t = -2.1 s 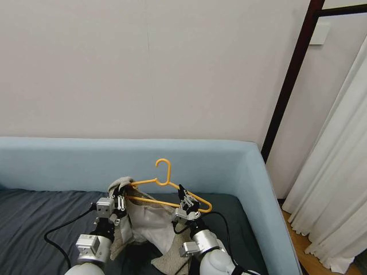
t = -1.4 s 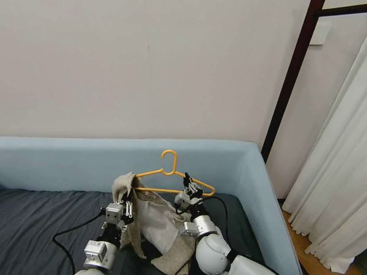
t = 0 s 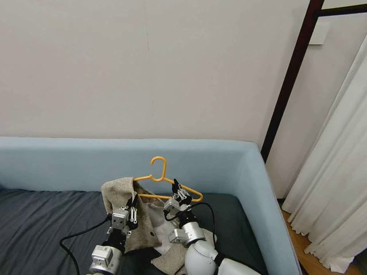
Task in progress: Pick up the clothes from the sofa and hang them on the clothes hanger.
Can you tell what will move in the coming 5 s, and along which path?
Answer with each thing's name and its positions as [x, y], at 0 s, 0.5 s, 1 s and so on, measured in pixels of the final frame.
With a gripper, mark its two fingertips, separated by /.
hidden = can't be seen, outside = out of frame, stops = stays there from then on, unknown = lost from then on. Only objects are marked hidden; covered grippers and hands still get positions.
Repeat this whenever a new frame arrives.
beige knit jacket: [153, 227] [149, 229] [148, 230] [152, 231] [152, 232] [146, 234] [140, 231] [140, 230] [140, 229] [140, 228] [134, 230]
orange plastic hanger: [156, 183] [152, 184] [150, 186] [154, 189] [150, 194] [141, 194] [140, 189] [142, 187] [145, 185] [145, 183] [135, 184]
robot's left gripper: [135, 195]/[135, 196] [137, 194]/[137, 194] [136, 199]/[137, 199] [135, 190]/[136, 190] [137, 189]/[137, 190] [145, 200]/[145, 200] [141, 198]/[143, 199] [130, 194]/[146, 199] [116, 173]/[140, 188] [114, 154]/[125, 177] [99, 168]/[101, 192]
robot's right gripper: [175, 181]/[174, 182] [172, 185]/[171, 185] [175, 178]/[174, 178] [177, 183]/[177, 184] [173, 191]/[172, 192] [165, 188]/[164, 189] [163, 187]/[162, 188] [172, 183]/[171, 184] [176, 179]/[175, 179] [169, 181]/[168, 181] [159, 179]/[158, 180]

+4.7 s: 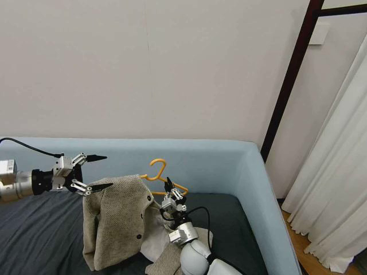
beige knit jacket: [139, 229] [131, 231] [131, 231] [131, 231] [131, 230] [132, 228] [132, 225] [133, 223] [133, 223] [136, 223] [140, 223]
orange plastic hanger: [143, 183] [129, 185] [129, 185] [129, 184] [129, 181] [128, 174] [128, 168] [128, 164] [128, 162] [133, 165] [140, 168]
robot's left gripper: [105, 160]/[110, 184] [97, 172]/[99, 196] [100, 182]/[102, 202] [102, 191]/[103, 198] [102, 191]/[102, 193] [101, 185]/[102, 187] [101, 182]/[102, 183] [100, 179]/[101, 180] [102, 179]/[103, 180] [108, 181]/[108, 182] [116, 183]/[116, 184]
robot's right gripper: [167, 180]/[166, 180] [154, 179]/[153, 180] [154, 179]/[153, 180] [156, 177]/[155, 177] [157, 175]/[154, 177] [171, 175]/[155, 185] [167, 212]/[147, 227] [169, 212]/[147, 223] [166, 210]/[146, 220] [173, 221]/[160, 226] [180, 214]/[179, 215]

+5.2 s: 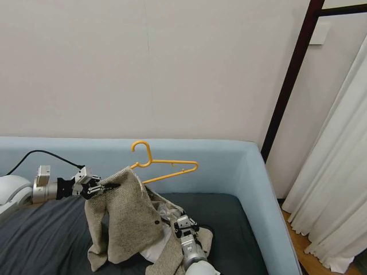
beige knit jacket: [142, 223] [146, 221] [149, 218] [151, 215] [154, 210] [154, 203] [156, 200] [158, 197] [161, 196] [166, 198] [179, 202]
orange plastic hanger: [143, 168] [144, 170] [145, 172] [145, 173] [146, 172] [153, 167] [155, 162] [157, 158] [159, 155] [166, 158] [187, 162]
robot's left gripper: [118, 183]/[118, 184] [119, 185]/[119, 186] [120, 184]/[120, 185] [118, 185]/[118, 186] [119, 183]/[119, 185] [124, 175]/[124, 176] [136, 167]/[136, 168] [133, 165]/[134, 166] [133, 165]/[133, 166] [139, 166]/[139, 167] [158, 166]/[158, 167]
robot's right gripper: [183, 213]/[183, 213] [188, 193]/[188, 193] [199, 178]/[199, 178] [204, 168]/[204, 168] [196, 162]/[196, 162] [183, 160]/[183, 160] [170, 161]/[170, 161] [176, 153]/[172, 154] [201, 141]/[186, 144] [215, 146]/[203, 159] [229, 164]/[221, 182]

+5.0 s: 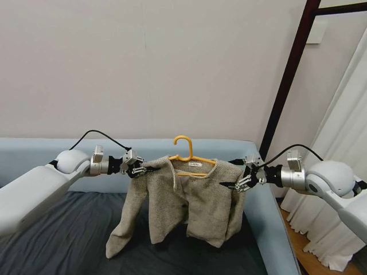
beige knit jacket: [179, 202] [182, 204] [182, 205] [183, 203] [188, 197] [198, 183] [206, 175] [208, 172] [208, 170] [209, 168] [208, 167]
orange plastic hanger: [187, 162] [190, 164] [190, 167] [190, 165] [194, 153] [200, 138] [208, 122] [209, 117] [209, 115] [208, 113] [208, 111]
robot's left gripper: [158, 166]/[158, 167] [162, 167]/[162, 168] [162, 167]/[163, 168] [162, 162]/[162, 165] [152, 141]/[155, 154] [134, 130]/[143, 148] [129, 143]/[144, 157] [140, 150]/[158, 160] [162, 134]/[179, 141] [180, 135]/[188, 138] [181, 127]/[181, 127]
robot's right gripper: [229, 164]/[221, 182] [224, 169]/[219, 182] [222, 178]/[221, 182] [221, 180]/[220, 182] [224, 168]/[223, 170] [226, 157]/[225, 158] [234, 138]/[233, 139] [239, 132]/[238, 133] [233, 136]/[232, 137] [233, 133]/[232, 134] [235, 132]/[233, 133]

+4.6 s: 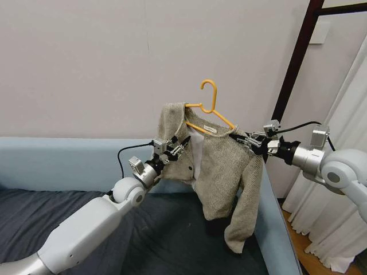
beige knit jacket: [209, 168] [208, 167] [207, 166] [210, 164] [226, 161] [270, 150] [303, 132] [320, 131] [327, 130] [323, 121] [320, 113]
orange plastic hanger: [208, 113] [208, 111] [208, 109] [213, 107] [231, 100] [276, 78] [321, 54] [346, 54] [352, 55] [344, 47] [337, 39]
robot's left gripper: [182, 134]/[188, 137] [179, 123]/[179, 123] [171, 133]/[171, 133] [181, 138]/[183, 139] [150, 159]/[163, 165] [123, 176]/[145, 182] [124, 174]/[146, 180] [122, 172]/[144, 178] stops
robot's right gripper: [233, 133]/[232, 134] [235, 132]/[234, 133] [233, 130]/[232, 131] [236, 129]/[234, 130] [253, 123]/[252, 124] [296, 101]/[293, 102] [346, 71]/[342, 71] [366, 75]/[361, 75] outside/[364, 75] [344, 68]/[340, 69] [342, 52]/[339, 52]

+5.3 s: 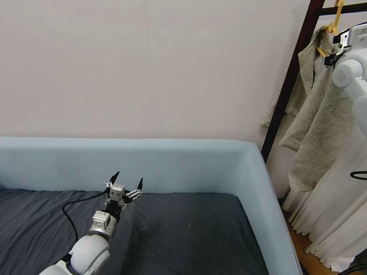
beige knit jacket: [318, 108] [316, 108] [313, 109] [310, 109] [306, 110] [303, 111] [291, 106] [301, 96] [306, 97] stops
orange plastic hanger: [333, 34] [334, 34] [334, 35] [333, 37] [331, 40] [329, 42] [324, 42] [322, 41] stops
robot's left gripper: [119, 173]/[141, 179] [120, 174]/[142, 179] [119, 174]/[141, 179] [119, 174]/[141, 179] [119, 174]/[141, 179] [119, 174]/[141, 179] [118, 174]/[140, 180] [113, 171]/[136, 169] [107, 207]/[131, 201] [114, 223]/[139, 217] [114, 222]/[139, 217]
robot's right gripper: [341, 49]/[337, 50] [339, 45]/[335, 46] [336, 50]/[332, 50] [338, 48]/[335, 49] [334, 54]/[331, 54] [334, 51]/[323, 50] [336, 38]/[309, 35] [278, 102]/[255, 106] [272, 169]/[248, 171] [273, 196]/[249, 198] [273, 195]/[249, 197]

